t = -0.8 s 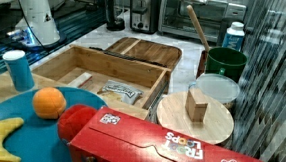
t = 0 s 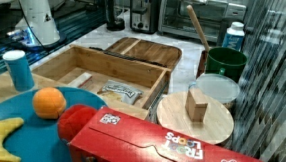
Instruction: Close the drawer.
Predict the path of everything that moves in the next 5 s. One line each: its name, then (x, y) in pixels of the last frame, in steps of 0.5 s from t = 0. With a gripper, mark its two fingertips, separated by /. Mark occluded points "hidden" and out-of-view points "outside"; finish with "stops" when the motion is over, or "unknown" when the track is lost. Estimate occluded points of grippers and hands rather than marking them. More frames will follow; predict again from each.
wooden drawer with black handle: (105, 81) (105, 81) (105, 81) (105, 81) (105, 81) (104, 81) (102, 82) (100, 84) (88, 94) (73, 106) (59, 119)
silver chip bag: (119, 93) (119, 93) (119, 93) (119, 93) (119, 93) (119, 93) (118, 94) (117, 96) (113, 100) hidden hidden
small white and red box: (80, 83) (80, 83) (80, 83) (80, 83) (80, 83) (80, 83) (79, 84) (77, 85) (72, 89) hidden hidden
robot gripper: outside outside (147, 17)/(150, 17) (147, 25)/(150, 25) (147, 39)/(149, 39) (142, 48)/(144, 49) (134, 55)/(136, 55) (126, 61)/(129, 62) (119, 68)/(122, 69) (111, 79)/(114, 79) (102, 89)/(106, 90)

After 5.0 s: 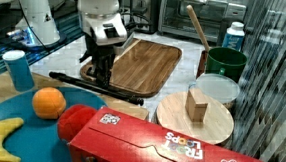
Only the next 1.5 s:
wooden drawer with black handle: (59, 119) (55, 121) (52, 124) (51, 125)
robot gripper: (102, 89)/(106, 90) (102, 91)/(106, 92) (102, 93)/(105, 94) (101, 94)/(105, 95)

